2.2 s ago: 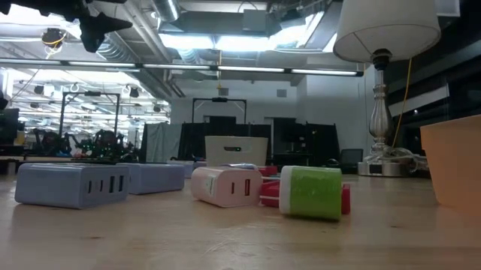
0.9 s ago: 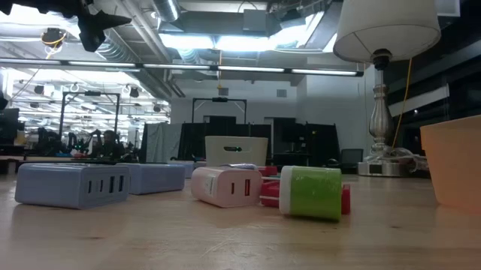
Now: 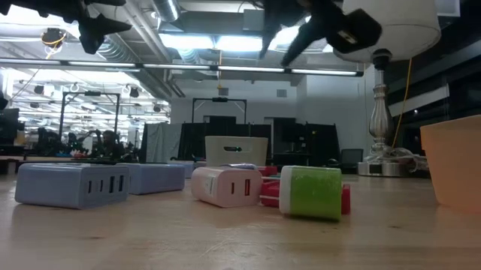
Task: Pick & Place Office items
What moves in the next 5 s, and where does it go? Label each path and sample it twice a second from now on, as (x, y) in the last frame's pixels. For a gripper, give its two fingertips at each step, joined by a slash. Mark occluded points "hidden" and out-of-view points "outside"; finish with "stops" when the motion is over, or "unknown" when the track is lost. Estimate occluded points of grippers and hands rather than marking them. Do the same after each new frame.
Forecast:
robot's left gripper: (132, 29)/(128, 7) (131, 25)/(124, 2) (131, 25)/(124, 2) (130, 28)/(123, 5) (126, 34)/(119, 12) (124, 32)/(115, 9) (121, 37)/(113, 14) (121, 38)/(112, 16) (122, 36)/(113, 14) (125, 29)/(116, 7) (126, 30)/(118, 7)
robot's right gripper: (263, 57)/(282, 69) (262, 56)/(298, 78) (255, 62)/(288, 81) (266, 140)/(306, 151) (276, 149)/(314, 157) (262, 151)/(309, 160) (264, 200)/(316, 206) (273, 203)/(306, 206) (272, 190)/(303, 195) (224, 62)/(242, 75) (225, 85)/(237, 94)

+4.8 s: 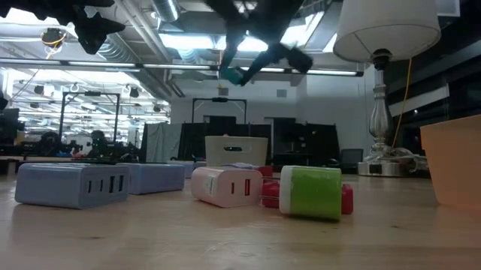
teal charger: (233, 75) (233, 111) (234, 145) (234, 151) stops
flat red charger: (307, 197) (307, 197) (307, 197) (307, 197) (307, 197) (307, 197) (307, 197) (303, 197) (298, 196) (297, 195) (290, 177)
green and white charger: (310, 193) (310, 193) (310, 193) (310, 193) (310, 193) (310, 193) (310, 193) (325, 196) (339, 199) stops
robot's left gripper: (125, 29)/(116, 7) (130, 35)/(125, 15) (131, 40)/(128, 21) (131, 40)/(129, 21) (130, 37)/(125, 16) (127, 38)/(122, 18) (123, 49)/(118, 31) (122, 51)/(117, 33) (122, 52)/(117, 35) (119, 58)/(115, 41) (123, 52)/(119, 35)
robot's right gripper: (224, 75)/(239, 85) (233, 92)/(243, 100) (233, 92)/(249, 105) (214, 79)/(233, 98) (280, 83)/(307, 103) (325, 129)/(350, 143) (282, 148)/(311, 161) (292, 194)/(323, 207) (287, 207)/(325, 218) (293, 222)/(315, 225) (278, 191)/(301, 197)

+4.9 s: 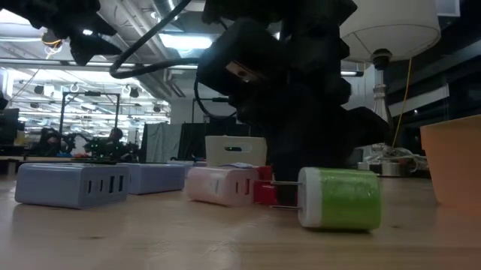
flat red charger: (295, 194) (266, 110) (247, 105) (236, 112) (240, 114) hidden hidden hidden hidden hidden hidden
robot's left gripper: (122, 54)/(118, 37) (123, 52)/(119, 35) (123, 52)/(119, 35) (123, 53)/(120, 36) (124, 56)/(123, 41) (125, 56)/(125, 40) (141, 74)/(139, 60) (166, 78)/(163, 63) (168, 67)/(165, 51) (152, 81)/(145, 68) outside
robot's right gripper: (283, 204)/(306, 209) (255, 107)/(276, 120) (225, 104)/(238, 112) (231, 109)/(240, 115) (234, 111)/(243, 116) (226, 105)/(246, 119) outside/(183, 10) outside outside outside outside

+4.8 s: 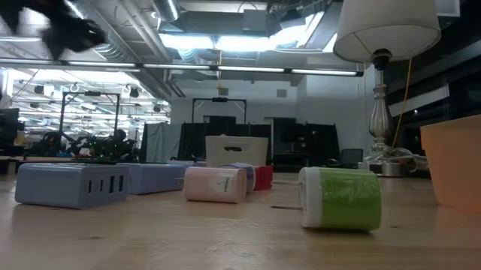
robot's left gripper: (52, 63)/(12, 36) outside outside outside outside outside outside outside outside (203, 43)/(193, 20) (335, 12)/outside

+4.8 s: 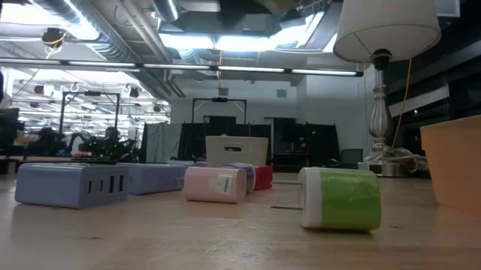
green and white charger: (277, 3) (371, 41) (466, 79) hidden hidden hidden hidden hidden hidden hidden hidden
robot's left gripper: (287, 9)/outside (431, 2)/outside outside (471, 70)/outside (328, 78)/(334, 46) (335, 94)/(370, 52) (324, 127)/(376, 106) (313, 171)/(352, 174) (311, 235)/(339, 258) (470, 67)/outside outside

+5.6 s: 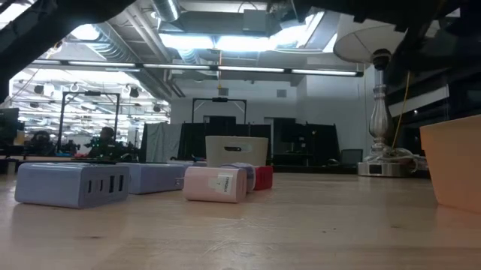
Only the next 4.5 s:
pink charger: (215, 184) (215, 184) (215, 184) (215, 184) (215, 184) (194, 179) (181, 176) (179, 175) hidden hidden
robot's left gripper: outside (336, 74)/(356, 50) (264, 79)/(261, 56) (224, 156)/(202, 163) (240, 157)/(225, 163) (210, 200)/(187, 213) (209, 200)/(189, 214) (193, 206)/(184, 209) (347, 115)/(359, 102) outside

